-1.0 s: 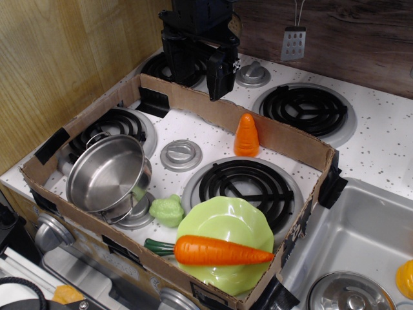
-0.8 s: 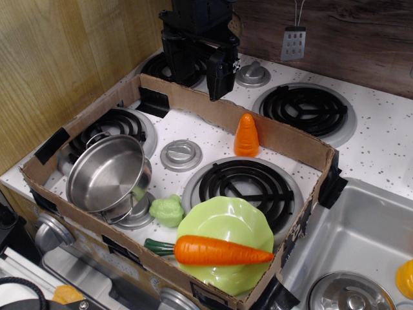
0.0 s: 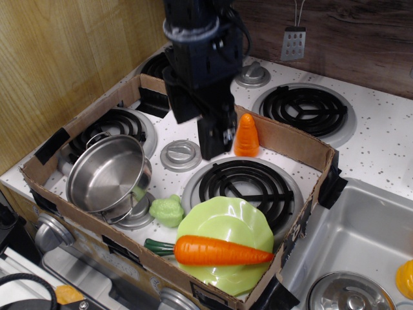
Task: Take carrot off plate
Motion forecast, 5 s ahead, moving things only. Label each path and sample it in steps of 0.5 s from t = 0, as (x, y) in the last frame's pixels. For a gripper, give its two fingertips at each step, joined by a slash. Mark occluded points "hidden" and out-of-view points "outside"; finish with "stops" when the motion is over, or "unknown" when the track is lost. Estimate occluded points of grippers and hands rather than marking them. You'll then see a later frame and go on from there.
orange toy carrot with green stem: (212, 251) (212, 251) (212, 251) (212, 251) (211, 252) (207, 242) (205, 235) (190, 182) (176, 119) (181, 86) (185, 90)
black robot gripper: (210, 159)/(181, 121) (204, 215)/(195, 173) (203, 256)/(206, 211) (204, 274)/(209, 228) (207, 284)/(211, 239) (211, 282)/(209, 242) (212, 279)/(207, 247) (197, 216)/(195, 189) (174, 149)/(184, 126) (181, 108)/(191, 88) (185, 108)/(198, 88)

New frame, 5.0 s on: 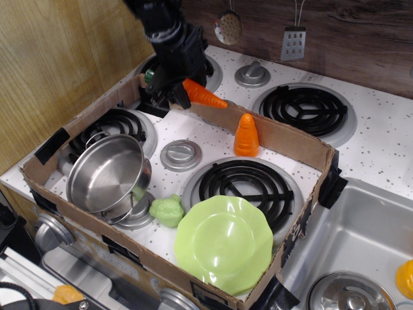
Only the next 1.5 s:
orange toy carrot with green stem: (185, 90) (177, 112) (173, 121) (174, 119)
black robot gripper: (185, 108)/(198, 88) (177, 130)/(192, 106) (170, 143)/(188, 109) (179, 132)/(201, 98)

